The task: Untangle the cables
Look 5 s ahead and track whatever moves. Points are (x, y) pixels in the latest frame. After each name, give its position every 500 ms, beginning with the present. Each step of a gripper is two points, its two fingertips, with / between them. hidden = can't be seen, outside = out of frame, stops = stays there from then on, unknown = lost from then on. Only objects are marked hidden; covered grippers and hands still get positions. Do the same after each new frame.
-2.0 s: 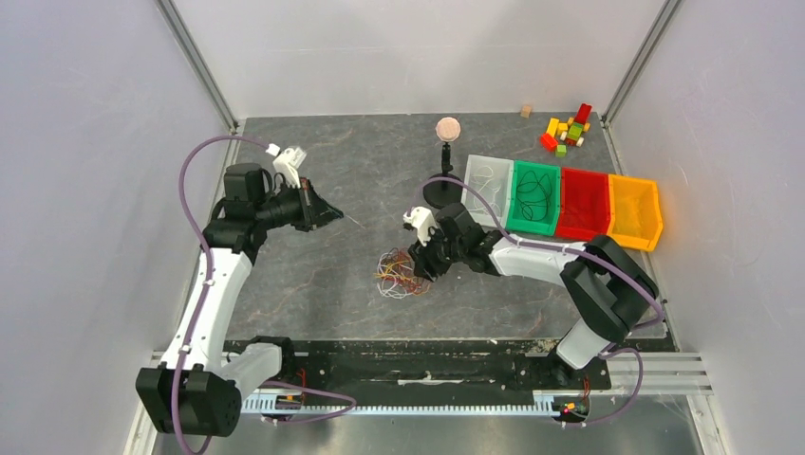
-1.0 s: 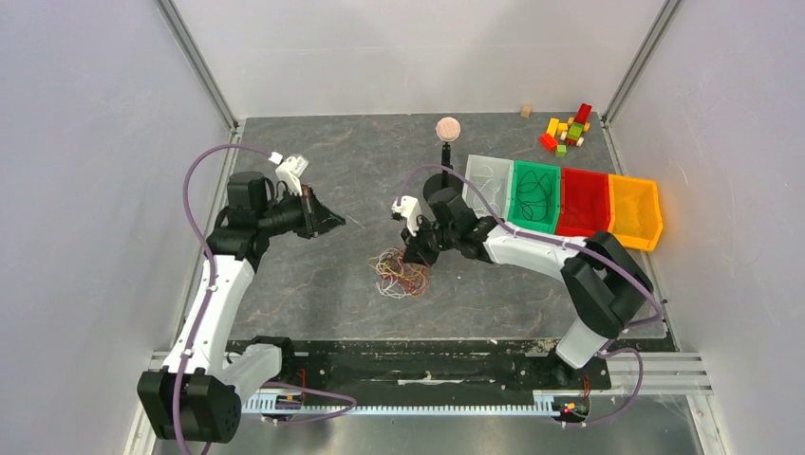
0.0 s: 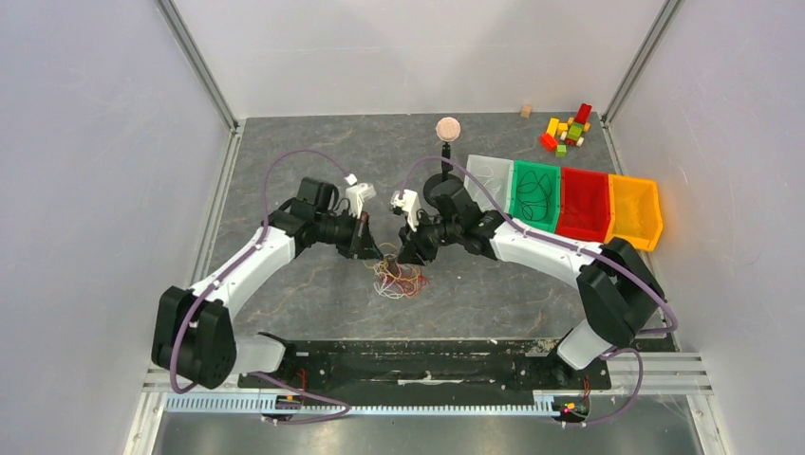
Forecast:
yellow cable: (395, 269) (391, 238) (386, 230) (380, 221) (378, 214) (380, 201) (415, 169) (416, 141) (403, 116) (483, 114) (470, 168)
red cable: (402, 275) (399, 260) (396, 253) (393, 245) (390, 241) (391, 243) (420, 224) (405, 232) (370, 252) (339, 283) (339, 283)
white cable: (395, 280) (396, 279) (396, 277) (395, 275) (394, 276) (392, 270) (425, 243) (408, 243) (370, 255) (347, 268) (347, 266)
dark brown cable: (395, 271) (394, 266) (392, 263) (390, 260) (387, 261) (390, 262) (424, 238) (408, 240) (370, 252) (347, 270) (347, 269)
robot's left gripper: (382, 256)/(382, 256) (386, 209)/(386, 209) (369, 185)/(369, 185) (349, 211)/(362, 216) (379, 223)/(390, 238) (381, 231)/(382, 232) (362, 243)/(376, 249) (396, 210)/(410, 225) (380, 233)/(391, 238) (354, 245)/(372, 248) (358, 228)/(373, 245)
robot's right gripper: (398, 260)/(400, 253) (393, 251)/(397, 238) (393, 243)/(393, 242) (388, 216)/(388, 216) (381, 212)/(381, 212) (390, 166)/(390, 166) (423, 107)/(423, 107) (419, 96)/(419, 95) (422, 41)/(422, 41) (444, 52)/(444, 52) (455, 169)/(456, 169)

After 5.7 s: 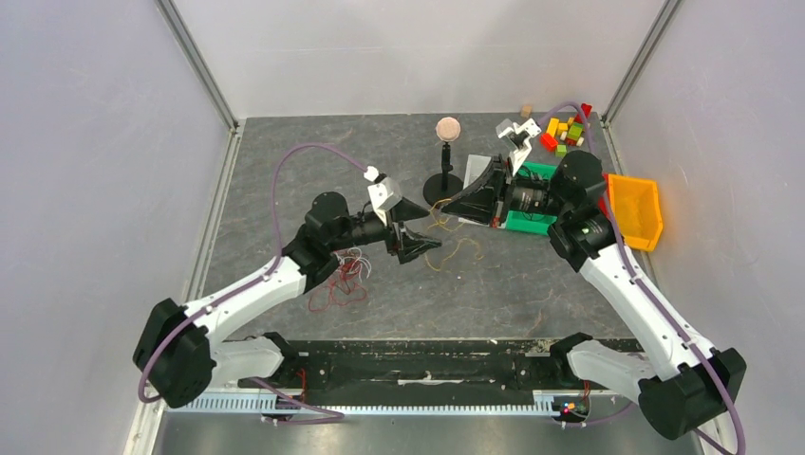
yellow cable: (452, 239) (445, 228) (438, 217) (435, 210) (438, 213) (440, 219) (438, 222) (438, 221) (439, 220) (442, 216) (518, 197)
robot's left gripper: (432, 214)/(442, 241) (450, 226)/(450, 226) (441, 201)/(441, 201) (433, 199)/(433, 199) (439, 199)/(439, 199) (441, 217)/(441, 217) (443, 220)/(443, 220) (444, 222)/(444, 222) (444, 218)/(444, 218) (443, 218)/(443, 218) (417, 219)/(427, 213)
robot's right gripper: (442, 206)/(442, 206) (448, 190)/(448, 190) (457, 208)/(464, 199) (454, 223)/(472, 183) (448, 220)/(448, 220) (453, 230)/(471, 190) (440, 238)/(451, 197) (447, 215)/(447, 214) (441, 247)/(451, 207) (446, 213)/(446, 212) (507, 193)/(507, 193)

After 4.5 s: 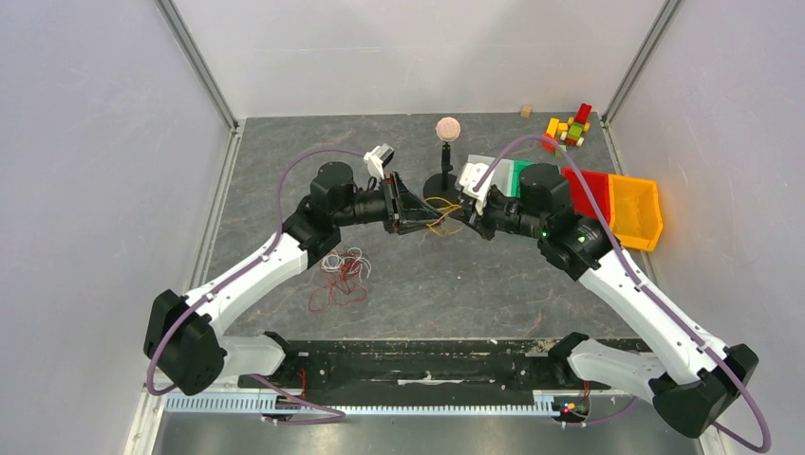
yellow cable: (443, 216) (525, 195) (594, 194) (622, 203) (634, 211) stops
robot's left gripper: (440, 219)/(442, 216) (413, 219)/(424, 214) (407, 228)/(420, 224) (390, 214)/(401, 206) (390, 217)/(400, 207) (390, 218)/(400, 207) (388, 221)/(398, 209) (356, 225)/(374, 219) (331, 249)/(343, 257) (322, 270)/(330, 292) (338, 295)/(337, 305)
robot's right gripper: (450, 212)/(450, 211) (526, 191)/(526, 190) (630, 185)/(631, 185) (642, 211)/(642, 211) (656, 227)/(657, 227) (650, 210)/(650, 210) (630, 215)/(652, 219) (597, 183)/(636, 176) (455, 255)/(474, 233) (394, 267)/(408, 246) (371, 259)/(388, 241)

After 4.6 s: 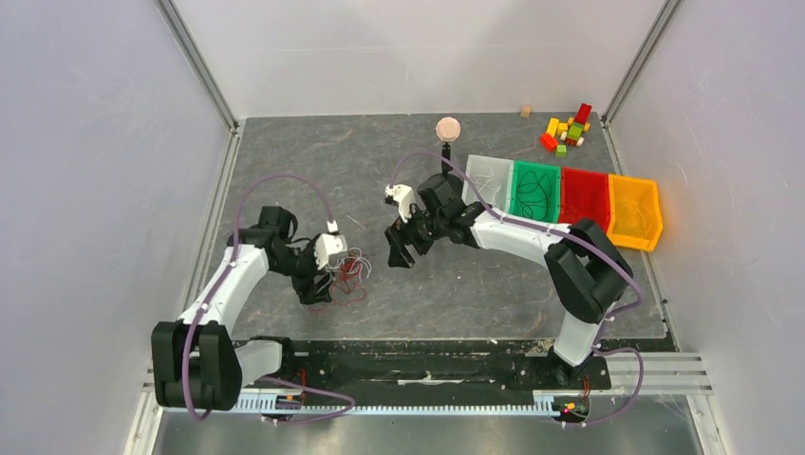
red cable: (338, 284) (343, 279) (352, 271) (369, 250) (370, 223) (364, 231) (370, 227) (374, 226) (381, 211) (385, 191) (400, 153)
white cable: (346, 264) (347, 265) (353, 267) (370, 270) (379, 271) (389, 282) (386, 282) (386, 282) (386, 279) (385, 273) (385, 270)
dark brown cable: (346, 268) hidden hidden (378, 268) (386, 269) (392, 280) (389, 282) (389, 282) (389, 277) (386, 266) (387, 262)
robot's left gripper: (325, 275)/(331, 298) (337, 299)/(337, 301) (342, 276)/(342, 276) (344, 220)/(344, 220) (337, 153)/(337, 153) (340, 155)/(340, 155) (349, 144)/(349, 144) (353, 140)/(353, 140) (331, 114)/(336, 115) (349, 223)/(363, 228) (385, 237)/(391, 238)
robot's right gripper: (390, 263)/(404, 243) (366, 260)/(382, 241) (353, 265)/(359, 256) (384, 268)/(392, 259) (396, 261)/(406, 249) (403, 250)/(419, 225) (382, 229)/(394, 191) (338, 217)/(341, 191) (355, 221)/(355, 221) (368, 174)/(369, 174) (364, 143)/(364, 143)

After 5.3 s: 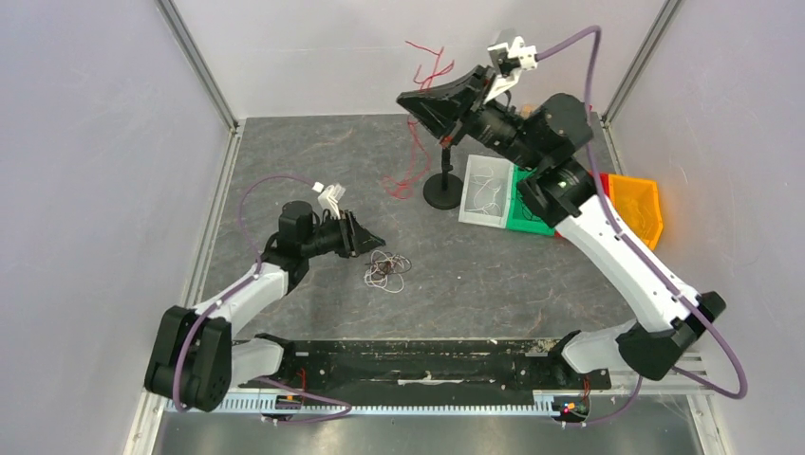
red cable: (419, 123) (481, 192) (461, 254) (460, 256) (459, 256) (461, 251) (465, 248) (483, 246) (550, 236) (583, 214) (588, 195)
robot's left gripper: (378, 241)/(384, 242) (376, 211)/(388, 231) (431, 205)/(437, 241) (443, 213)/(451, 227) (453, 222)/(456, 223) (449, 217)/(449, 217) (446, 218)/(446, 218) (438, 219)/(443, 212) (415, 231)/(421, 230) stops
robot's right gripper: (399, 95)/(399, 95) (456, 171)/(456, 170) (438, 232)/(438, 232) (439, 246)/(439, 245) (437, 247)/(438, 247) (443, 236)/(443, 236) (442, 229)/(442, 229) (462, 206)/(462, 205) (543, 206)/(543, 206) (576, 171)/(577, 171) (584, 127)/(585, 126)

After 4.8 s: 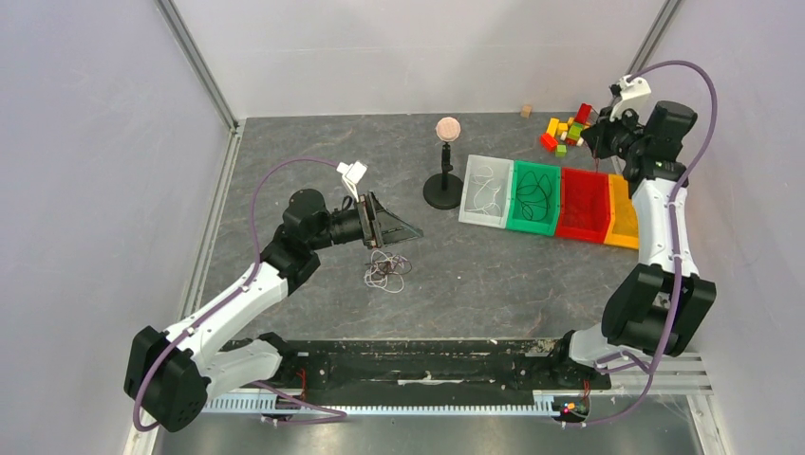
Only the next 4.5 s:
white cable: (386, 271) (386, 271) (386, 271) (386, 271) (386, 271) (386, 271) (386, 271) (386, 271) (385, 271) (374, 259)
dark brown cable: (391, 266) (391, 266) (391, 266) (391, 266) (391, 266) (391, 266) (391, 266) (391, 266) (389, 266) (404, 241)
robot's left gripper: (416, 233)/(422, 232) (416, 234)/(422, 233) (414, 238)/(421, 236) (412, 238)/(419, 236) (411, 236)/(418, 234) (410, 236)/(417, 233) (398, 241)/(409, 237) (364, 251)/(380, 262) (363, 274)/(377, 278) (358, 265)/(358, 265)
robot's right gripper: (583, 132)/(584, 132) (575, 162)/(575, 162) (580, 189)/(581, 189) (580, 199)/(580, 199) (575, 181)/(575, 181) (571, 208)/(572, 207) (572, 197)/(592, 187) (503, 212)/(525, 188) (405, 273)/(415, 244) (417, 249)/(417, 248)

